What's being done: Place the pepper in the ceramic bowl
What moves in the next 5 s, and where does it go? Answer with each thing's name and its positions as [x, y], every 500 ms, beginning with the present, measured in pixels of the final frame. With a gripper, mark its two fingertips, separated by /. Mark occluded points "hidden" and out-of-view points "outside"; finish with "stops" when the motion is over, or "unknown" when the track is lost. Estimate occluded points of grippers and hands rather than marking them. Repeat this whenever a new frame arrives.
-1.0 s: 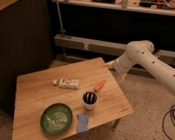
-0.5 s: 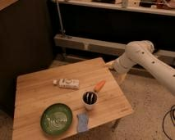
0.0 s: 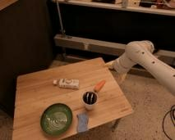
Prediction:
orange pepper: [100, 86] [100, 86] [100, 86] [100, 86] [99, 86] [99, 86] [97, 85] [93, 81] [88, 77] [72, 89] [60, 107]
robot's right gripper: [117, 81]/[103, 68] [117, 81]/[103, 68] [117, 82]/[103, 68] [109, 87]/[95, 76] [102, 89]/[88, 80] [99, 89]/[93, 85] [97, 87]/[96, 86] [97, 82]/[96, 81] [86, 78]/[85, 77] [68, 87]/[66, 87] [57, 108]/[56, 108]

